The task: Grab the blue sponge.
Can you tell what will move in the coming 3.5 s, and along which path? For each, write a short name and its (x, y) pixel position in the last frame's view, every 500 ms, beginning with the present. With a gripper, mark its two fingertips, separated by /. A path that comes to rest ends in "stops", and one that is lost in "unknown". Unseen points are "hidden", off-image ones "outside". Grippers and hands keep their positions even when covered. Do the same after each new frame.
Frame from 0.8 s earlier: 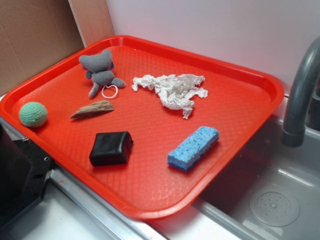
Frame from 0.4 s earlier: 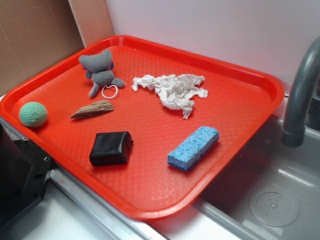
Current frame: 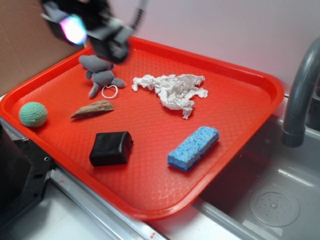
blue sponge: (193, 148) (193, 148) (198, 149) (197, 146) (177, 138) (168, 134) (169, 135) (114, 104)
black block: (111, 149) (111, 149) (112, 149) (115, 149) (114, 149) (114, 149) (114, 149) (94, 147)
robot's right gripper: (80, 44)/(113, 57) (127, 85)/(161, 104) (161, 127)/(193, 153) (182, 137)/(205, 157) (120, 99)/(130, 104) (141, 93)/(160, 105) (146, 134)/(173, 156) (103, 116)/(122, 129)

